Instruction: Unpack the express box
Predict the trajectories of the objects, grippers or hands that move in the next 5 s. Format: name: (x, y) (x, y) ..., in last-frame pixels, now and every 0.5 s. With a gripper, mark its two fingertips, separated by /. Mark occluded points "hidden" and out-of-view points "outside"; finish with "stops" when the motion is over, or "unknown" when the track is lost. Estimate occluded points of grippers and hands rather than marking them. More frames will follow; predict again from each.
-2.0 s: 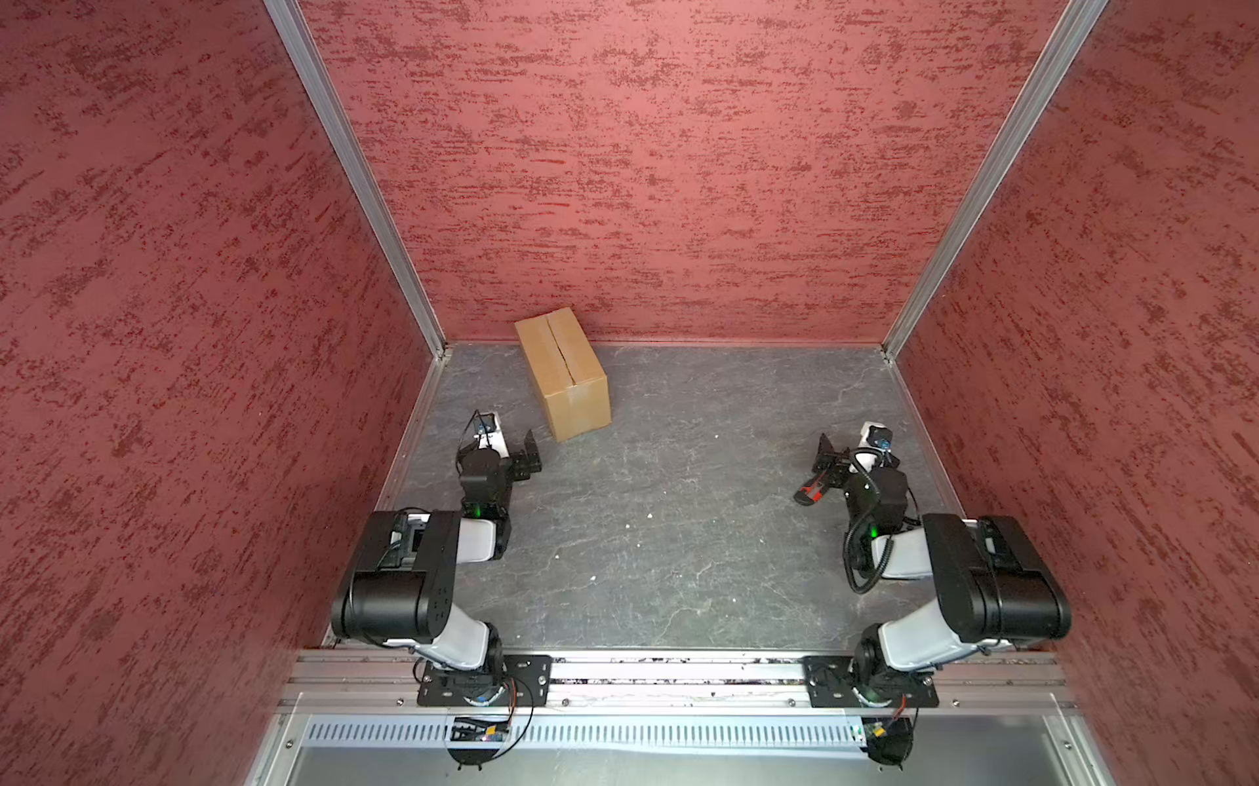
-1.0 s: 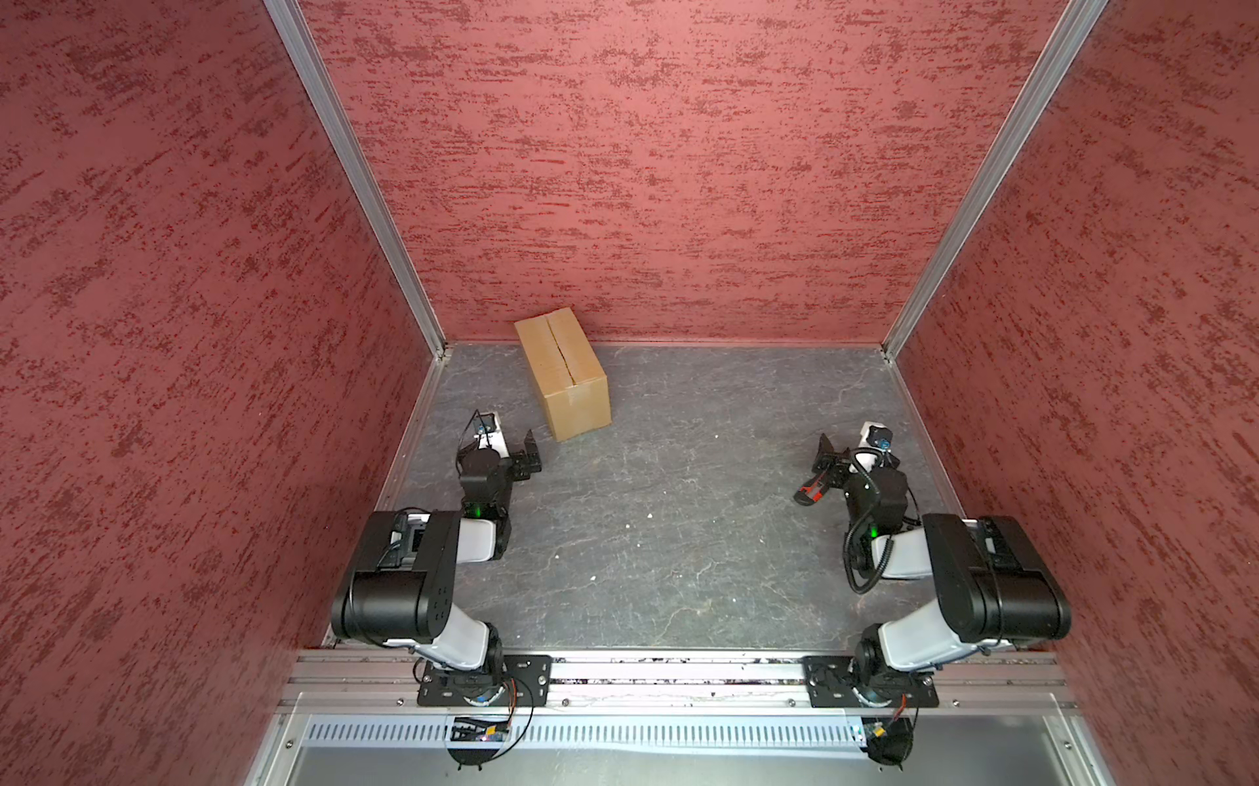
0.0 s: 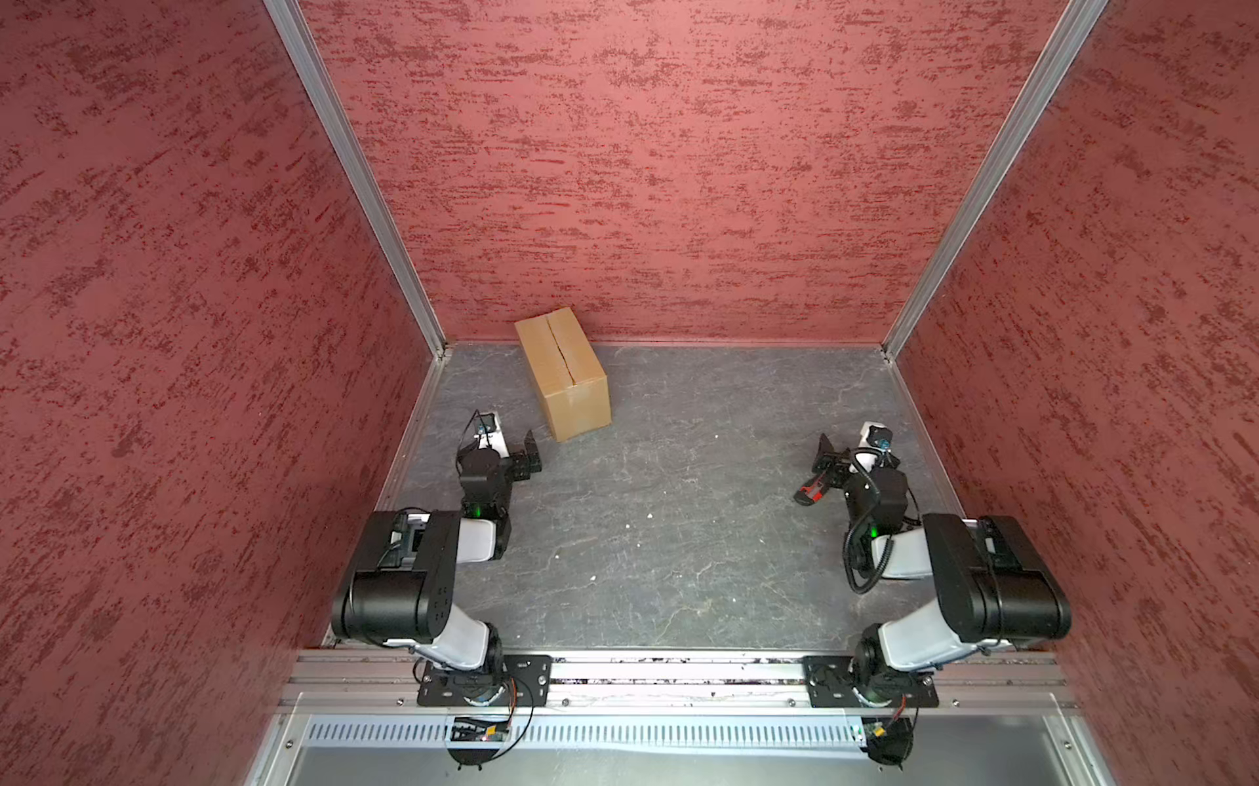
brown cardboard box: (563, 373) (563, 373) (563, 373) (563, 373) (563, 373) (563, 373) (561, 374) (570, 378) (586, 393) (608, 428) (615, 441)
robot's left gripper: (484, 439)/(530, 433) (467, 420)/(515, 409) (455, 435)/(497, 411) (467, 438)/(503, 409) (498, 419)/(509, 409) (526, 417)/(533, 410) (531, 414)/(539, 407) (540, 417)/(548, 410) (552, 431)/(561, 425) (574, 471)/(584, 466) (567, 490)/(578, 484)
robot's right gripper: (824, 436)/(871, 443) (839, 389)/(886, 402) (800, 391)/(837, 407) (708, 389)/(747, 396) (663, 369)/(668, 371) (620, 379)/(621, 379) (602, 369)/(603, 370) (610, 389)/(611, 390) (623, 407)/(624, 407) (649, 446)/(651, 446) (670, 465)/(680, 466)

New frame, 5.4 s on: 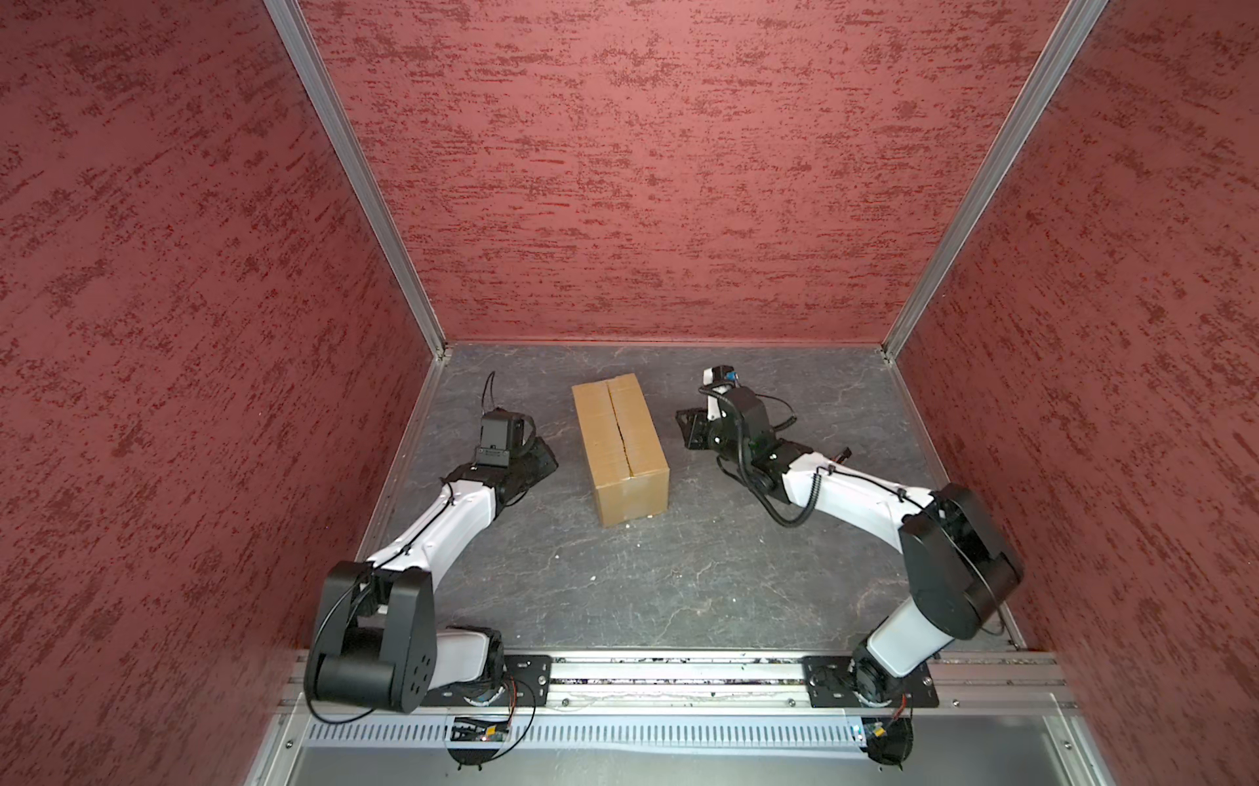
brown cardboard box: (620, 450) (620, 450) (630, 461) (644, 482) (654, 503) stops
robot's left gripper: (543, 462)/(553, 456) (567, 455)/(575, 450) (595, 491)/(603, 486) (603, 523)/(613, 519) (598, 539)/(608, 535) (604, 552)/(614, 549) (613, 558)/(624, 555) (609, 557)/(627, 551) (540, 529)/(585, 509) (528, 500)/(577, 485) (534, 498)/(582, 484)
robot's right gripper: (678, 415)/(688, 415) (658, 394)/(665, 394) (647, 409)/(654, 409) (667, 462)/(675, 462) (692, 464)/(709, 466) (729, 452)/(771, 463) (754, 464)/(801, 478) (773, 465)/(819, 481) (793, 466)/(835, 481) (811, 481)/(843, 495) (806, 483)/(836, 496)

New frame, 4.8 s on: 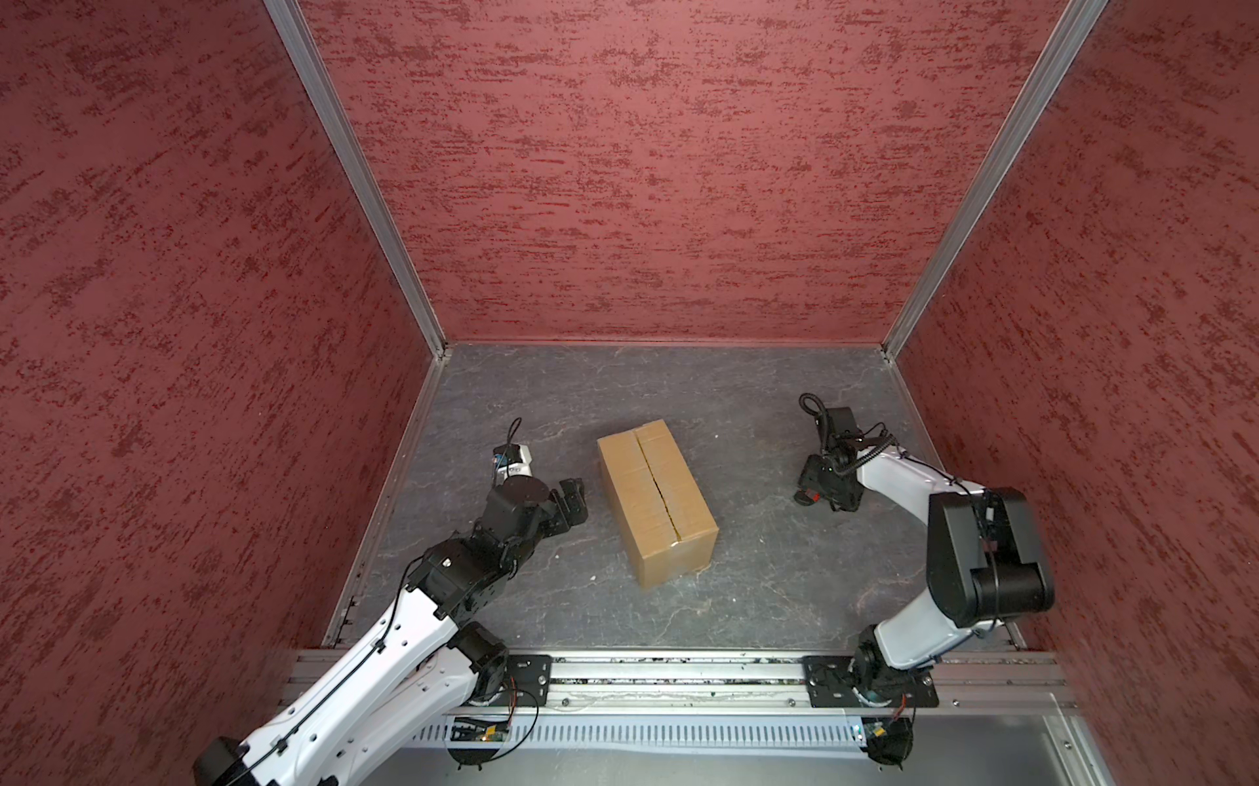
red and black utility knife: (822, 477) (822, 477) (822, 479) (822, 481) (820, 480) (815, 469) (809, 448) (794, 431) (780, 425) (771, 426) (766, 425)
robot's left gripper: (533, 498)/(581, 483) (535, 498)/(582, 484) (536, 497)/(583, 483) (537, 490)/(585, 476) (570, 456)/(615, 449) (615, 434)/(658, 431) (686, 421)/(728, 424) (732, 408)/(766, 408) (750, 410)/(778, 405) (763, 412)/(783, 406) (770, 411)/(782, 407)
robot's right gripper: (808, 484)/(839, 498) (805, 481)/(835, 495) (804, 485)/(832, 498) (811, 494)/(827, 501) (809, 498)/(826, 505) (804, 492)/(822, 497) (802, 469)/(821, 472) (788, 461)/(807, 461) (773, 453)/(792, 452) (766, 456)/(785, 454) (762, 455)/(780, 453)

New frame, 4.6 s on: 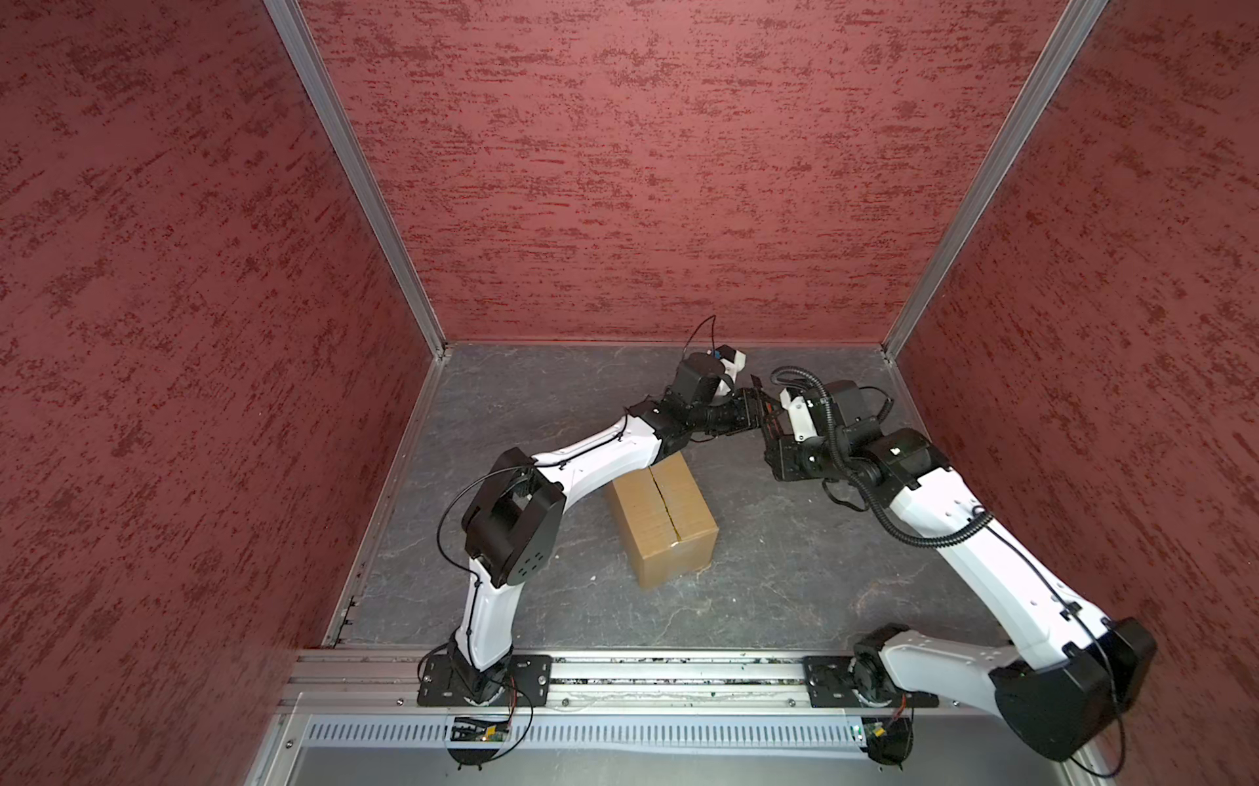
red and black utility knife: (769, 426) (765, 424) (765, 421) (763, 432) (763, 430) (767, 433) (771, 435) (787, 456) (799, 519) (794, 571) (793, 584)
robot's left gripper: (764, 414)/(783, 408) (772, 409)/(781, 406) (780, 404)/(784, 402) (776, 415)/(780, 414) (777, 411)/(781, 410) (777, 410)/(780, 408) (778, 410)/(782, 408) (745, 414)/(762, 408) (648, 448)/(673, 445) (597, 521)/(627, 517) (604, 560)/(625, 560)
robot's right gripper: (765, 456)/(783, 454) (761, 454)/(779, 452) (759, 452)/(777, 451) (753, 441)/(779, 441) (750, 442)/(775, 442) (749, 443)/(771, 442) (752, 442)/(770, 441) (774, 459)/(793, 459) (789, 531)/(810, 529) (774, 589)/(796, 583) (779, 590)/(802, 586)

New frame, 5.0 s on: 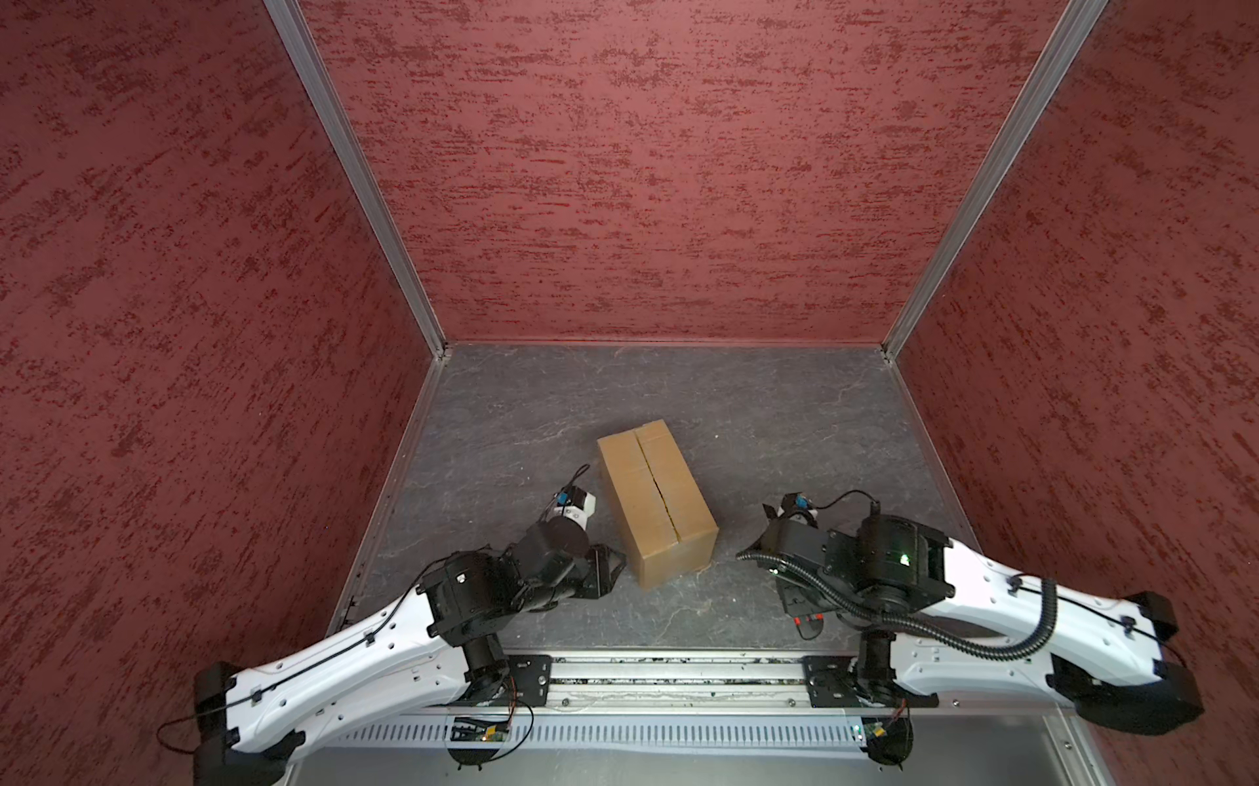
brown cardboard box: (657, 501) (657, 501) (659, 493) (661, 484) (662, 475) stops
red and black utility knife: (793, 584) (797, 580) (787, 574) (770, 573) (752, 572) (744, 571) stops
robot's left gripper: (604, 560)/(625, 560) (633, 588)/(654, 591) (644, 563)/(664, 563) (652, 539)/(671, 537) (646, 530)/(671, 529) (630, 517)/(667, 515) (621, 502)/(662, 499) (621, 496)/(661, 492) stops
robot's right gripper: (779, 590)/(802, 586) (787, 586)/(810, 582) (780, 579)/(803, 575) (766, 576)/(787, 570) (744, 577)/(765, 570) (735, 580)/(755, 573) stops

